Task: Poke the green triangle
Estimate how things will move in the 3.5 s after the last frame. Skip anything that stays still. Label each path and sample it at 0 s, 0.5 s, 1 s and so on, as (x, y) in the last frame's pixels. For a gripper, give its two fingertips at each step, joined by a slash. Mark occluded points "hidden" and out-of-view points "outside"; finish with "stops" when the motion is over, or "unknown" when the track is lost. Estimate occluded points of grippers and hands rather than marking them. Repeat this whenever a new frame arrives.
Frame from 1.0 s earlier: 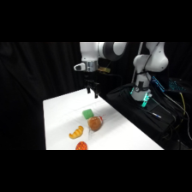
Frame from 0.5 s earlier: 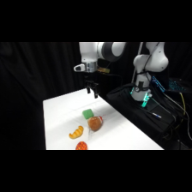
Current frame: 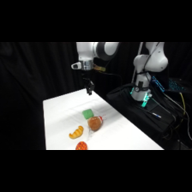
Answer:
black robot gripper: (88, 94)/(90, 95) (86, 99)/(87, 100) (85, 106)/(86, 107) (86, 112)/(87, 112) (85, 114)/(87, 114) (87, 111)/(88, 112) (88, 104)/(89, 104) (88, 97)/(89, 98)

